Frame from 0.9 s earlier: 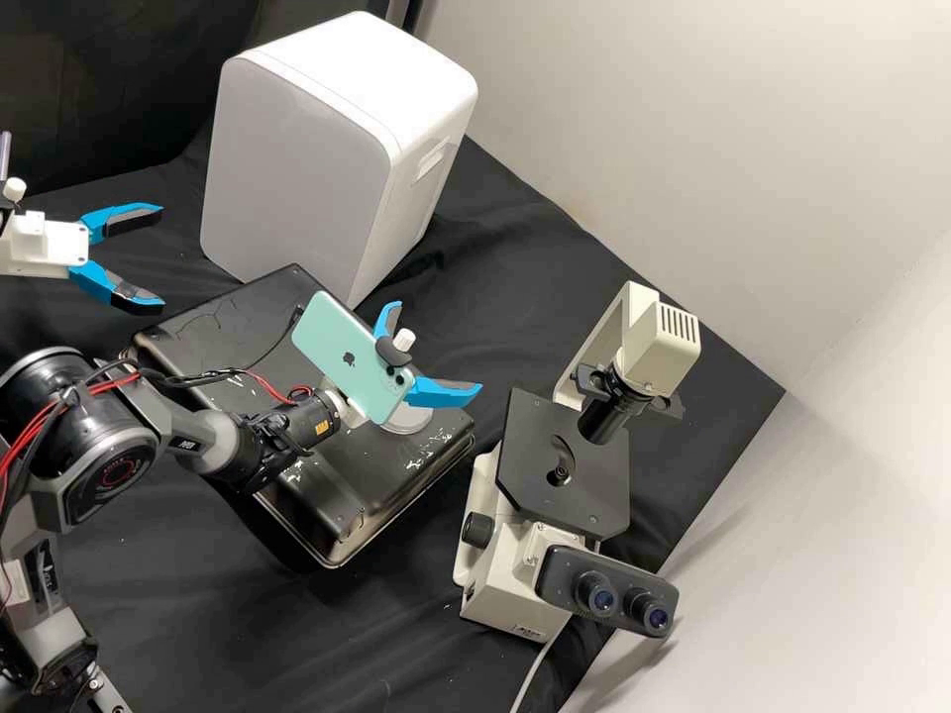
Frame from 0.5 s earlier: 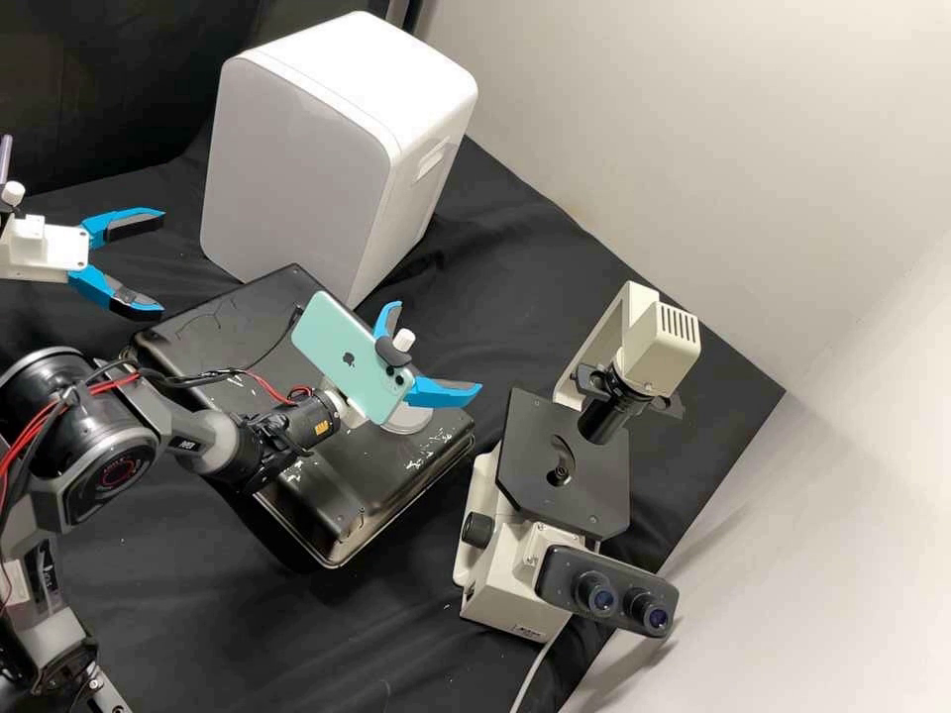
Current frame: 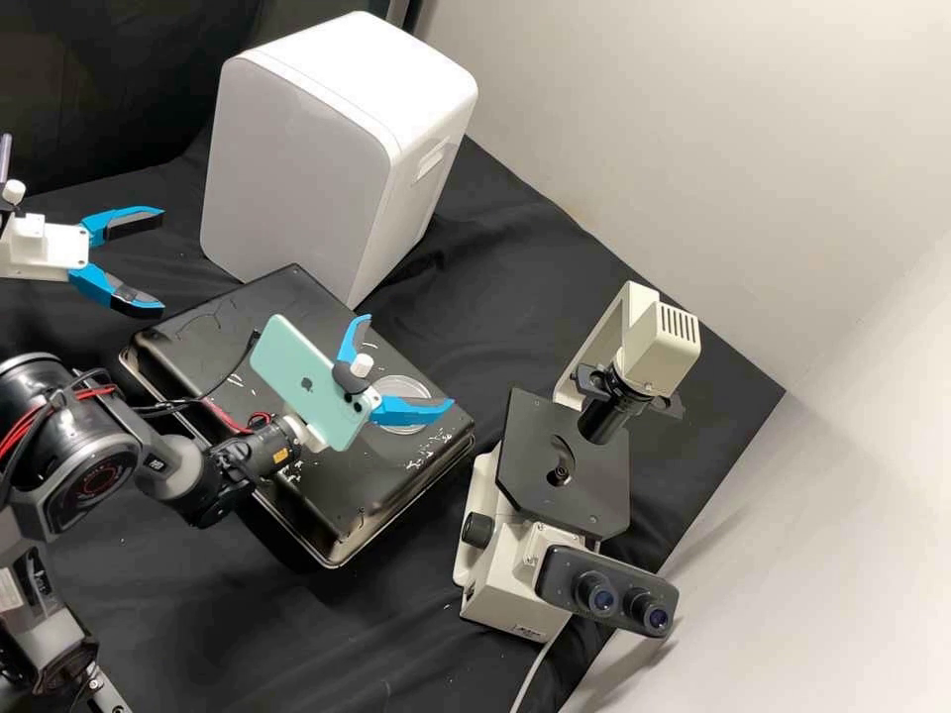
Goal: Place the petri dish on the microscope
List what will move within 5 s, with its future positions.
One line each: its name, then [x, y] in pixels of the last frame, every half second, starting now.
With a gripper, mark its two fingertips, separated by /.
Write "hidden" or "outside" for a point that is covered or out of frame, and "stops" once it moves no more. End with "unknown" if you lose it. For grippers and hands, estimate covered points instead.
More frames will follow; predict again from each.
clear round petri dish: [400, 404] [400, 404] [400, 404] [400, 404] [400, 404] [400, 404] [400, 404] [401, 405] [405, 406] [411, 406] [421, 403]
right gripper: [371, 315]/[453, 403] [358, 329]/[439, 415] [345, 344]/[424, 427] [349, 352]/[427, 436] [370, 348]/[441, 434] [375, 346]/[444, 431] [375, 349]/[444, 431] [381, 354]/[445, 429] [390, 362]/[445, 427] [401, 365]/[449, 425] [413, 361]/[460, 425]

